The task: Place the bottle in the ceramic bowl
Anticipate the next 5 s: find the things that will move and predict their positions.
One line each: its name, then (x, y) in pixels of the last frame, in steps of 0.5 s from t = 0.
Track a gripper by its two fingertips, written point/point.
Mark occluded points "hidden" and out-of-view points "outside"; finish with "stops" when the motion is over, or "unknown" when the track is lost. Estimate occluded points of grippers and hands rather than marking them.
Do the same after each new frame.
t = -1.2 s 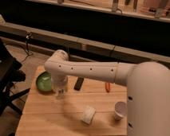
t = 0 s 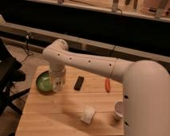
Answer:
clear plastic bottle: (58, 83) (58, 81) (56, 81) (55, 80) (54, 80) stops
robot gripper: (53, 83)/(63, 83) (52, 81)/(63, 81) (51, 80)/(62, 81) (50, 80)/(60, 81) (49, 80)/(60, 81) stops

